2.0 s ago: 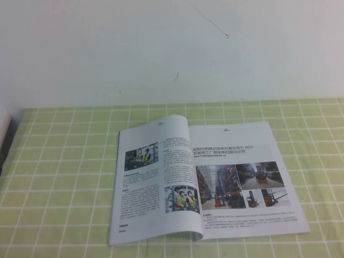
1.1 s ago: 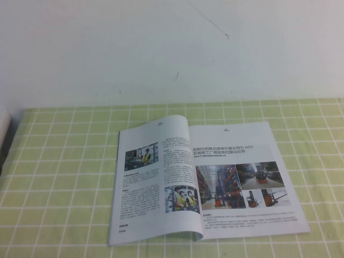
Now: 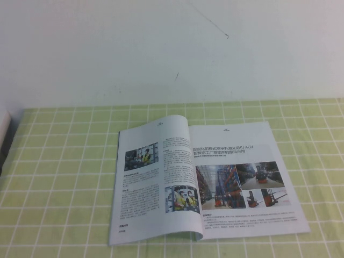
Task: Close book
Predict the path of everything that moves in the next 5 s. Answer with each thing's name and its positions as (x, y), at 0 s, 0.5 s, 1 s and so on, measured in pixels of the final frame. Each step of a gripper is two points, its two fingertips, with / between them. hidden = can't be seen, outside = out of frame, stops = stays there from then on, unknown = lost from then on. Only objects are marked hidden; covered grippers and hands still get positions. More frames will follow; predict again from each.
magazine: (205, 182) (205, 182) (205, 182) (205, 182) (205, 182) (205, 182) (207, 180) (210, 178) (220, 172) (221, 170) (215, 173)
left gripper: outside outside outside outside outside (97, 168)/(98, 174) (124, 175)/(125, 180) (160, 177)/(160, 181) (231, 160)/(230, 165) (256, 144)/(254, 148) (213, 143)/(211, 147)

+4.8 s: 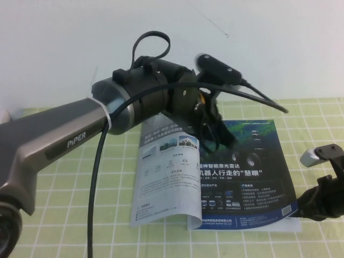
magazine: (215, 173) (215, 173) (233, 173) (241, 175) stops
left gripper: (236, 142)/(234, 146) (178, 144)/(176, 149) (223, 143)/(221, 147) (266, 130)/(264, 135) (233, 113)/(229, 120) (136, 98)/(143, 117) (64, 141)/(76, 188) (53, 180)/(57, 248) (53, 180)/(57, 248) outside outside
right gripper: (286, 207)/(288, 214) (286, 207)/(288, 214) (286, 207)/(288, 214) (294, 204)/(296, 211) outside outside outside outside outside outside outside

